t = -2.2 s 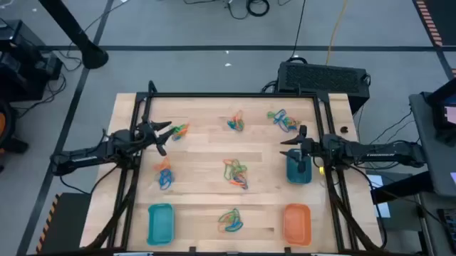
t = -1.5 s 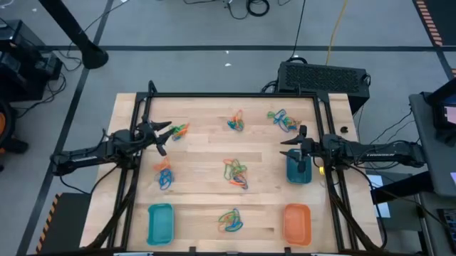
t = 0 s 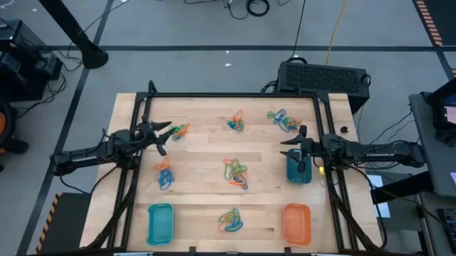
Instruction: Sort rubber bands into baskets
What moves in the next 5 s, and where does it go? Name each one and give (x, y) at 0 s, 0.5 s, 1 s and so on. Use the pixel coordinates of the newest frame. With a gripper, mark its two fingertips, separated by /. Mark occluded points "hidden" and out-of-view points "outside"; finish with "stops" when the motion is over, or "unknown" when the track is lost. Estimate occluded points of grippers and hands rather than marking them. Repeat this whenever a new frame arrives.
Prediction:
robot's left gripper: (172, 123)/(176, 129) (173, 124)/(176, 130) (176, 129)/(177, 134) (176, 132)/(177, 140) (188, 137)/(188, 145) (199, 156)/(198, 164) (203, 162)/(201, 170) (203, 162)/(201, 170) (203, 162)/(201, 170) (200, 161)/(198, 169) (193, 158)/(191, 166)
robot's right gripper: (279, 152)/(280, 144) (279, 151)/(280, 144) (280, 149)/(280, 142) (277, 142)/(277, 134) (251, 158)/(250, 149) (238, 176)/(237, 167) (242, 185)/(240, 177) (245, 181)/(244, 176) (244, 178)/(244, 175) stops

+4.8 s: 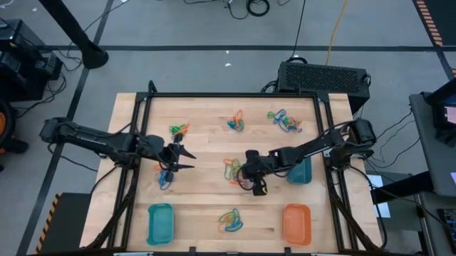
orange rubber band: (242, 180) (247, 186) hidden hidden hidden hidden hidden (294, 223) stops
robot's left gripper: (195, 158)/(194, 167) (190, 155)/(188, 163) (190, 147)/(189, 155) (195, 148)/(193, 157) (199, 152)/(197, 160) (198, 157)/(196, 166) stops
robot's right gripper: (243, 178)/(243, 178) (249, 187)/(249, 187) (273, 211)/(273, 211) (296, 222)/(296, 222) (298, 223)/(298, 223) (301, 228)/(302, 225) (271, 219)/(272, 215) (250, 187)/(250, 183) (247, 134)/(249, 132) (247, 120)/(249, 119) (240, 121)/(243, 119)

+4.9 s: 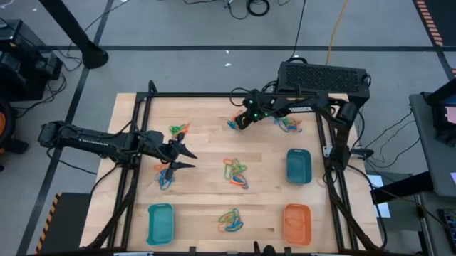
robot's left gripper: (197, 159)/(195, 166) (197, 139)/(198, 147) stops

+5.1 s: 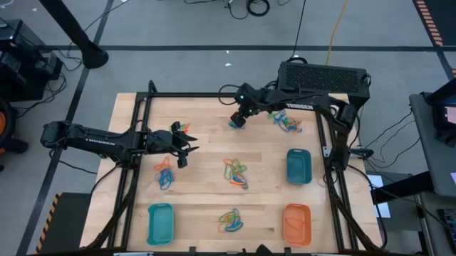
green rubber band: (240, 125) hidden hidden hidden hidden (237, 149) stops
robot's left gripper: (197, 140)/(199, 147) (197, 140)/(199, 147) (197, 140)/(199, 147) (197, 140)/(199, 147) (197, 140)/(199, 147) (197, 140)/(198, 147) (199, 143)/(200, 151) (206, 155)/(205, 163) (215, 168)/(213, 176) (216, 172)/(213, 180) (216, 172)/(213, 180)
robot's right gripper: (240, 111)/(240, 111) (235, 125)/(235, 125) (233, 125)/(234, 124) (233, 128)/(233, 128) (239, 127)/(239, 127) (241, 141)/(241, 141) (251, 160)/(251, 160) (274, 185)/(274, 185) (290, 216)/(290, 216) (295, 227)/(295, 227) (299, 219)/(299, 219)

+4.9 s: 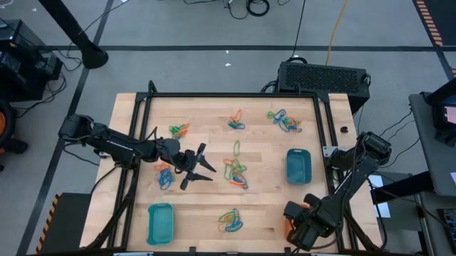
orange rubber band: (166, 164) (166, 164) (166, 164) (166, 164) (166, 164) hidden hidden hidden hidden hidden (189, 156)
robot's left gripper: (216, 172)/(213, 180) (216, 169)/(213, 177) (205, 151)/(205, 158) (187, 135)/(190, 142) (178, 145)/(182, 150) (166, 161)/(169, 166) (162, 163)/(166, 167) (163, 163)/(167, 167) (164, 164)/(167, 168) (168, 164)/(168, 164) (188, 160)/(188, 160)
robot's right gripper: (297, 222)/(297, 222) (299, 219)/(301, 216) (294, 218)/(297, 212) (259, 207)/(259, 201) (227, 185)/(226, 180) (226, 162)/(225, 158) (227, 153)/(226, 150) (227, 151)/(226, 147) (228, 151)/(227, 147) (228, 151)/(227, 147) (216, 154)/(215, 151)

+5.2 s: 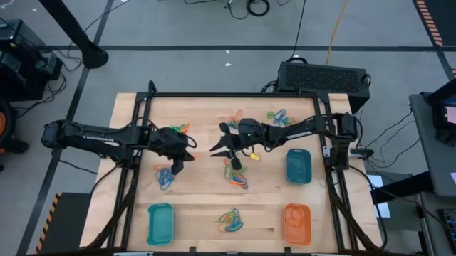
orange rubber band: (195, 156) (199, 156) (200, 157) (201, 157) (211, 158) (226, 160) hidden hidden hidden hidden hidden
robot's left gripper: (194, 159)/(194, 159) (197, 160)/(197, 160) (198, 160)/(198, 160) (199, 157)/(199, 158) (198, 150)/(198, 157) (192, 138)/(193, 147) (193, 133)/(194, 142) (195, 134)/(195, 144) stops
robot's right gripper: (210, 156)/(209, 152) (202, 162)/(199, 153) (202, 161)/(200, 155) (201, 155)/(201, 155) (207, 153)/(207, 153) (238, 163)/(238, 163) (268, 180)/(268, 180) (286, 207)/(286, 207) (297, 221)/(297, 221) (297, 221)/(297, 221) (299, 217)/(301, 215)

